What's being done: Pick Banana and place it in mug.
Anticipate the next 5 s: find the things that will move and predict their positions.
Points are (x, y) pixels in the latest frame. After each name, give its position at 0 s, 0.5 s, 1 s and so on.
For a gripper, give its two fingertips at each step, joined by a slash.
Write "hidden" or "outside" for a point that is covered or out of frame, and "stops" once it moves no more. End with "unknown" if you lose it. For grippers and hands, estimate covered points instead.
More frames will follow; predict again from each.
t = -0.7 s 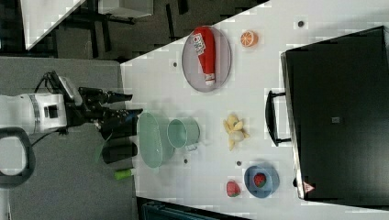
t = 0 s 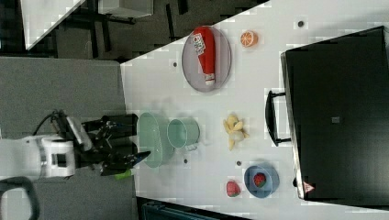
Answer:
yellow peeled plush banana: (235, 130) (235, 130) (235, 130) (236, 128) (236, 125) (228, 122) (188, 117) (145, 119) (134, 133) (139, 141) (154, 136)
black robot gripper: (133, 125)/(151, 153) (173, 127)/(186, 143) (213, 129)/(221, 134) (227, 128)/(234, 130) (234, 127)/(239, 128) (231, 124)/(235, 125) (192, 120)/(196, 121) (149, 123)/(154, 123) (138, 137)/(142, 139) (140, 145)/(146, 148) (149, 138)/(160, 144)

